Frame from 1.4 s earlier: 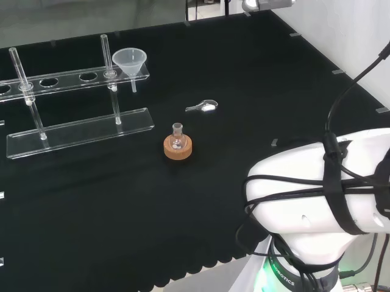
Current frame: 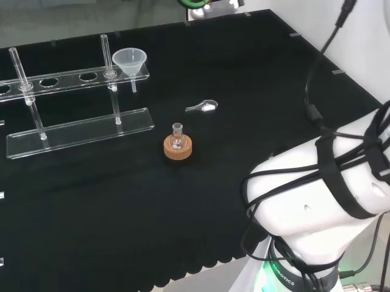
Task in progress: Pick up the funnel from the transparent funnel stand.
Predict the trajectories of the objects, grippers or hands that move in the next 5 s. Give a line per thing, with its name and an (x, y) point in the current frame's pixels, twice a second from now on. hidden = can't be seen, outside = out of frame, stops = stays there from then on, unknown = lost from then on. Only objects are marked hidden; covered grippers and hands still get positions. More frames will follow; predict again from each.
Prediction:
robot's hand: outside outside outside (123, 27) (124, 32) (113, 40) (114, 48) (114, 46) (124, 56) (128, 60) (132, 64)

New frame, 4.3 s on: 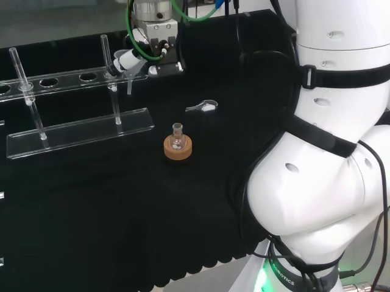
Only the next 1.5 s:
translucent plastic funnel: (130, 65) (129, 59) (129, 53) (128, 47)
robot's hand: (127, 59) (130, 63) (133, 61) (131, 46)

